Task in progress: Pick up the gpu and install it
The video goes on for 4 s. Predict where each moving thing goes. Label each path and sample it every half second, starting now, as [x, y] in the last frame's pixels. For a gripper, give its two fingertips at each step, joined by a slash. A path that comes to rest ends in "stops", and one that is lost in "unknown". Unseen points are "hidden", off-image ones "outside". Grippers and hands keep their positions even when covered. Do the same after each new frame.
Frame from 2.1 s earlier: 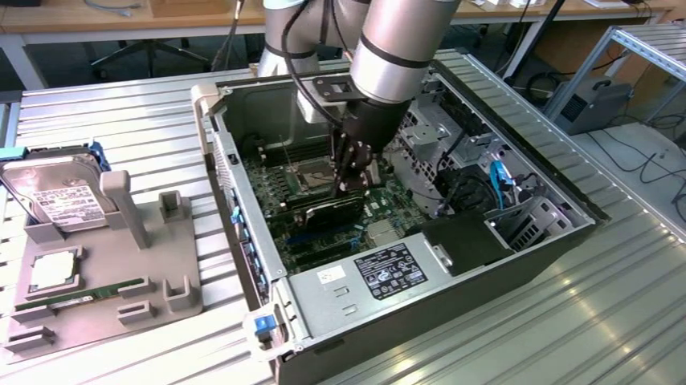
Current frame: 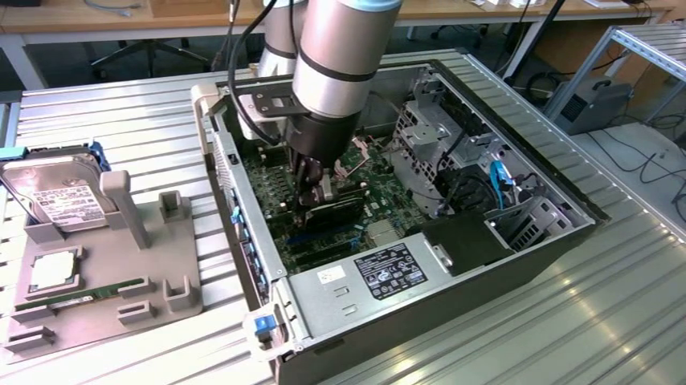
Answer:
gripper: [298, 208]/[298, 209] [298, 208]/[298, 209] [297, 208]/[297, 208] [297, 207]/[297, 208] [297, 209]/[297, 209] [297, 208]/[297, 208] [302, 202]/[302, 203] [315, 199]/[315, 199] [327, 195]/[327, 196]

